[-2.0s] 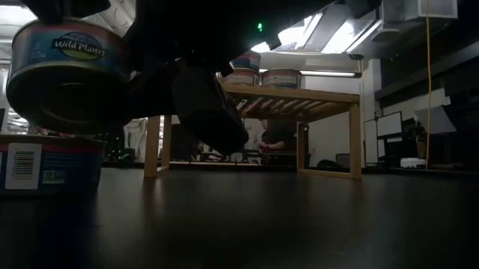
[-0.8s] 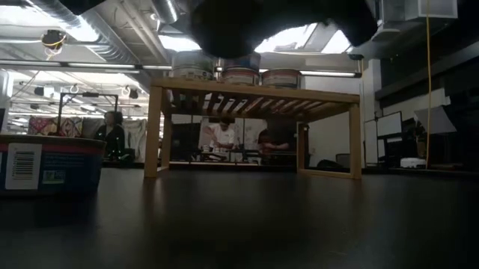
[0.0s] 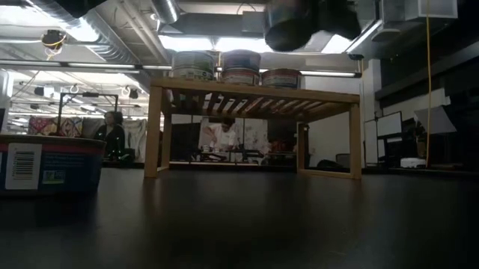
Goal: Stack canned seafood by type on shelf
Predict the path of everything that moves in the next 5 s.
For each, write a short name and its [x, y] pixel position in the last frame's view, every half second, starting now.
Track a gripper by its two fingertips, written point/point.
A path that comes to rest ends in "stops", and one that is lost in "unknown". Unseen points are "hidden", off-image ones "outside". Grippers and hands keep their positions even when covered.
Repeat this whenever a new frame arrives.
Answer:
blue seafood can: [289, 25] [287, 54] [281, 58] stops
right gripper: [299, 34]/[297, 9] [293, 64]/[292, 40] [287, 67]/[286, 45] [286, 67]/[285, 45] [287, 68]/[285, 45] [289, 68]/[286, 44] [289, 67]/[285, 43] [288, 67]/[284, 42] [288, 66]/[283, 42] [289, 66]/[283, 41] [289, 61]/[282, 38]

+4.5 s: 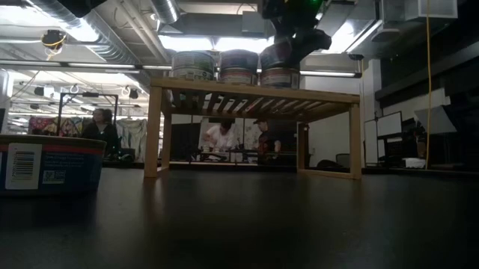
blue seafood can with barcode: [45, 165] [45, 165] [45, 165] [45, 165] [45, 165] [45, 165] [45, 165] [45, 165] [48, 166] [65, 166] [115, 162]
left gripper: outside outside outside outside outside [0, 81]/[39, 99] [13, 96]/[49, 104] [21, 127]/[51, 125] [25, 148]/[50, 142] [50, 151]/[66, 145] [98, 143]/[106, 139]
right gripper: [289, 66]/[283, 41] [289, 61]/[282, 38] [289, 57]/[281, 36] [289, 41]/[279, 24] [288, 25]/[277, 12] [288, 13]/[281, 2] [270, 15]/[267, 5] [256, 29]/[254, 20] [242, 36]/[239, 27] [224, 86]/[218, 62] [213, 138]/[205, 99]

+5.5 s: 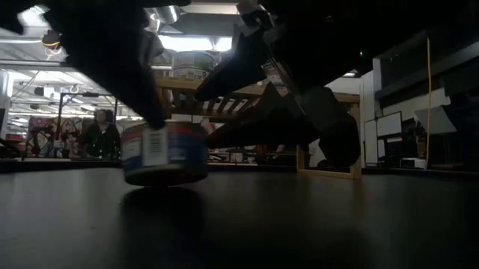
blue seafood can with barcode: [165, 154] [185, 150] [197, 148] [213, 139] [227, 119] [266, 71] [304, 40] [317, 57] [330, 74] [322, 76] [323, 79]
left gripper: [157, 129]/[166, 127] [182, 123]/[185, 123] [194, 115]/[195, 119] [208, 101]/[206, 109] [211, 87]/[208, 91] [199, 43]/[192, 43] [187, 6]/[176, 3] outside outside outside outside
right gripper: [206, 143]/[195, 97] [218, 158]/[204, 109] [229, 164]/[216, 112] [240, 154]/[229, 101] [250, 134]/[246, 84] [286, 84]/[283, 40] [321, 50]/[316, 13] [330, 66]/[325, 35] [338, 81]/[335, 57] [329, 87]/[327, 63] [328, 89]/[326, 66]

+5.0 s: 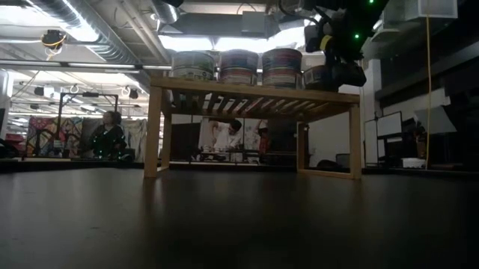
right gripper: [328, 89]/[326, 66] [327, 90]/[325, 68] [326, 90]/[324, 69] [327, 90]/[323, 71] [334, 81]/[328, 70] [352, 52]/[353, 39] outside outside outside outside outside

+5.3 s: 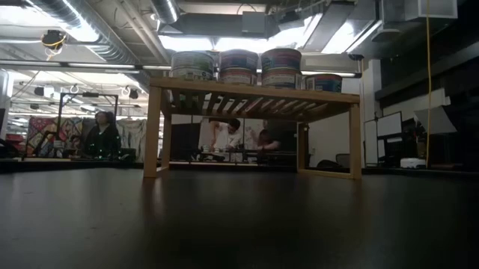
blue pink salmon can: hidden hidden [433, 170] [357, 160] [328, 154] [324, 151] [320, 150] [316, 147] [316, 145] [320, 143] [327, 138]
left gripper: outside outside [327, 46]/[331, 36] [320, 91]/[325, 73] [307, 103]/[313, 81] [302, 106]/[310, 80] [282, 155]/[294, 103] [282, 171]/[289, 107] [284, 166]/[285, 106] [290, 157]/[284, 107] [301, 147]/[287, 109]
right gripper: outside outside [454, 151]/[439, 143] [362, 134]/[357, 128] [327, 124]/[326, 121] [324, 116]/[324, 114] [319, 112]/[319, 111] [311, 105]/[314, 104] [311, 96]/[311, 95] [322, 85]/[318, 83] [346, 70]/[339, 67]

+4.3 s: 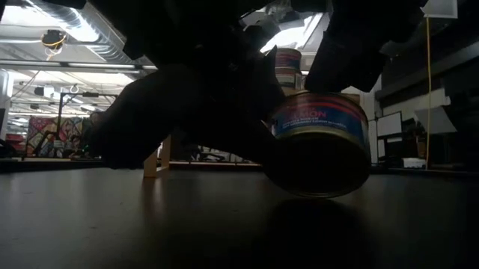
blue pink salmon can: [317, 144] [324, 140] [332, 136] [345, 134] [353, 127] [354, 126] [358, 124] [365, 115] [366, 84] [351, 51] [332, 43]
left gripper: [285, 161]/[283, 106] [297, 151]/[286, 108] [308, 140]/[288, 111] [334, 135]/[308, 117] [344, 127]/[316, 112] [348, 125]/[319, 111] [351, 123]/[322, 109] [355, 113]/[327, 100] [331, 82]/[309, 72] [249, 46]/[243, 40] [227, 41]/[221, 36]
right gripper: [313, 91]/[309, 89] [337, 76]/[331, 73] [361, 61]/[352, 58] [383, 52]/[376, 46] [389, 52]/[383, 45] [394, 73]/[373, 63] [394, 93]/[364, 78] [390, 93]/[364, 75] [390, 66]/[364, 49] [367, 47]/[351, 26] [342, 45]/[335, 24]

